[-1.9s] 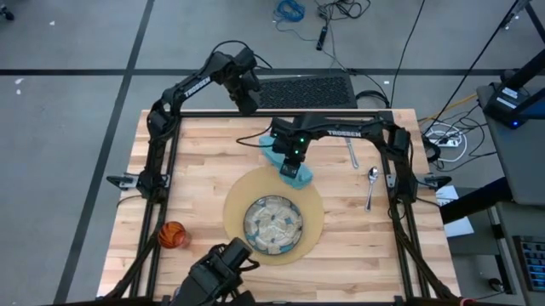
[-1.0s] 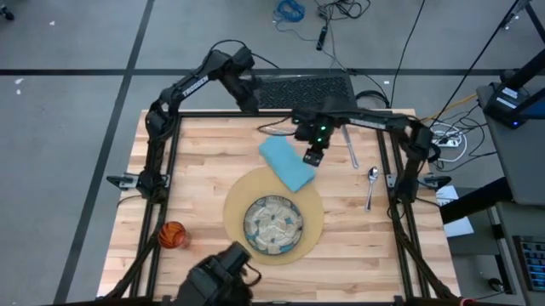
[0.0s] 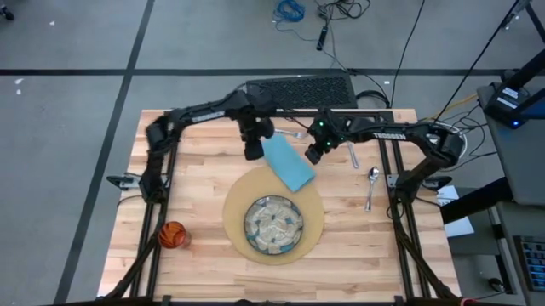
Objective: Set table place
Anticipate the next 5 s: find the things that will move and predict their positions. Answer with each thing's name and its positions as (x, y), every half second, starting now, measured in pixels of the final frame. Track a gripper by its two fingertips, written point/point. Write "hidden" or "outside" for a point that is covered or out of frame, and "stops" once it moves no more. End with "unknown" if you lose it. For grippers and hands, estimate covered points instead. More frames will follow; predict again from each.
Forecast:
robot's left gripper: (255, 151)/(255, 151) (256, 152)/(256, 152) (263, 149)/(263, 149) (267, 143)/(267, 143) (235, 148)/(236, 149) (243, 153)/(245, 165) (261, 144)/(257, 156) (265, 143)/(260, 154) (269, 143)/(266, 152) (268, 146)/(267, 150) (265, 147)/(265, 147)
robot's right gripper: (305, 154)/(308, 151) (300, 157)/(303, 154) (298, 158)/(301, 155) (299, 159)/(302, 156) (300, 160)/(303, 156) (301, 161)/(303, 157) (300, 161)/(303, 157) (300, 161)/(303, 157) (300, 161)/(303, 157) (300, 161)/(303, 157) (295, 165)/(297, 161)

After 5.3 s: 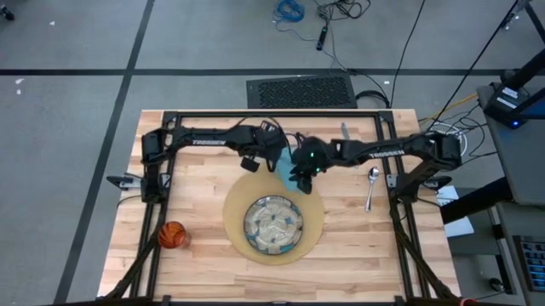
light blue cloth napkin: (287, 163) (284, 163) (279, 162) (275, 162) (275, 162) (275, 162) (276, 162) (276, 160) (278, 152) (279, 148) (276, 162)
robot's left gripper: (263, 145)/(263, 145) (260, 145)/(260, 145) (258, 143)/(258, 143) (256, 140)/(256, 140) (258, 145)/(258, 145) (254, 148)/(254, 148) (253, 148)/(253, 148) (252, 147)/(252, 147) (256, 152)/(256, 152) (259, 123)/(259, 123) (249, 165)/(249, 165)
robot's right gripper: (289, 178)/(290, 173) (285, 185)/(287, 178) (283, 189)/(285, 183) (276, 189)/(278, 183) (260, 189)/(265, 182) (259, 186)/(267, 176) (268, 183)/(271, 180) (274, 171)/(274, 171) (301, 157)/(301, 157) (307, 131)/(307, 131) (304, 172)/(304, 172)

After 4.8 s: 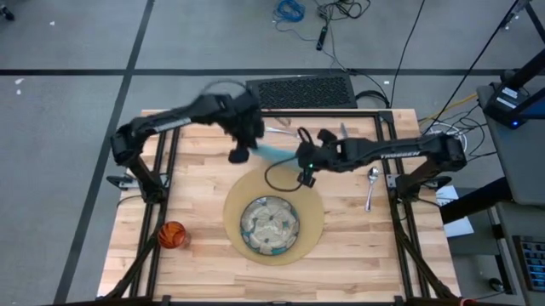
light blue cloth napkin: (277, 155) (275, 172) (279, 172) (280, 172) (281, 170) (282, 169) stops
robot's left gripper: (257, 149)/(257, 149) (251, 172)/(251, 172) (264, 189)/(263, 191) (273, 187)/(273, 190) (280, 172)/(283, 183) (286, 181)/(288, 192) (286, 185)/(288, 197) (287, 186)/(289, 197) (286, 189)/(286, 199) (285, 181)/(287, 192) (287, 187)/(287, 189)
robot's right gripper: (305, 157)/(305, 157) (303, 173)/(303, 173) (307, 169)/(307, 169) (309, 161)/(309, 161) (310, 156)/(310, 156) (309, 153)/(309, 153) (310, 151)/(310, 151) (308, 151)/(308, 151) (306, 148)/(306, 148) stops

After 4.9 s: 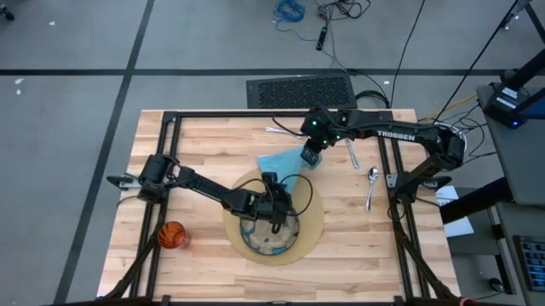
robot's left gripper: (287, 186)/(288, 191) (276, 170)/(276, 170) (267, 153)/(267, 153) (267, 150)/(267, 150) (268, 157)/(268, 157) (266, 157)/(266, 157) (265, 157)/(265, 157) (265, 159)/(265, 159) (271, 159)/(272, 168) (277, 167)/(279, 180) (286, 169)/(284, 181)
robot's right gripper: (305, 147)/(305, 147) (305, 147)/(305, 147) (309, 149)/(309, 148) (313, 158)/(316, 150) (309, 157)/(310, 146) (307, 150)/(306, 139) (304, 153)/(303, 144) (308, 150)/(308, 150) (316, 155)/(316, 155) stops

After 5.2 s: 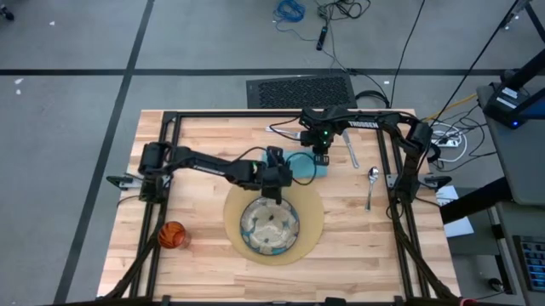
light blue cloth napkin: (295, 165) (295, 165) (295, 165) (295, 165) (295, 165) (294, 164) (288, 162) (281, 162) (272, 167) (268, 164) (269, 163)
robot's left gripper: (284, 160)/(283, 172) (281, 160)/(280, 171) (279, 160)/(278, 169) (280, 164)/(279, 170) (280, 165)/(280, 167) (279, 156)/(279, 156) (265, 134)/(265, 134) (259, 149)/(259, 149) (250, 148)/(250, 148) (250, 138)/(250, 138) (251, 143)/(251, 143)
robot's right gripper: (316, 153)/(316, 153) (316, 153)/(316, 153) (316, 153)/(316, 153) (316, 153)/(316, 153) (316, 153)/(316, 153) (317, 146)/(317, 145) (313, 133)/(313, 133) (307, 151)/(307, 151) (294, 145)/(294, 145) (291, 137)/(291, 137) (293, 139)/(293, 139)

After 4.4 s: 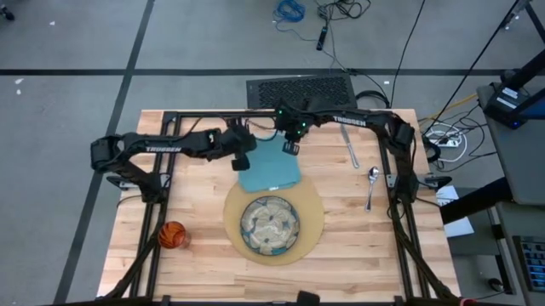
robot's left gripper: (250, 139)/(250, 139) (251, 142)/(251, 142) (251, 143)/(251, 143) (254, 142)/(254, 142) (253, 141)/(253, 141) (254, 142)/(254, 142) (250, 131)/(251, 135) (246, 162)/(246, 167) (244, 184)/(243, 189) (253, 181)/(252, 186) (257, 180)/(256, 185)
robot's right gripper: (288, 138)/(288, 138) (293, 139)/(293, 139) (294, 140)/(294, 140) (293, 140)/(293, 140) (292, 139)/(292, 139) (290, 139)/(291, 137) (289, 134)/(292, 126) (303, 152)/(305, 144) stops

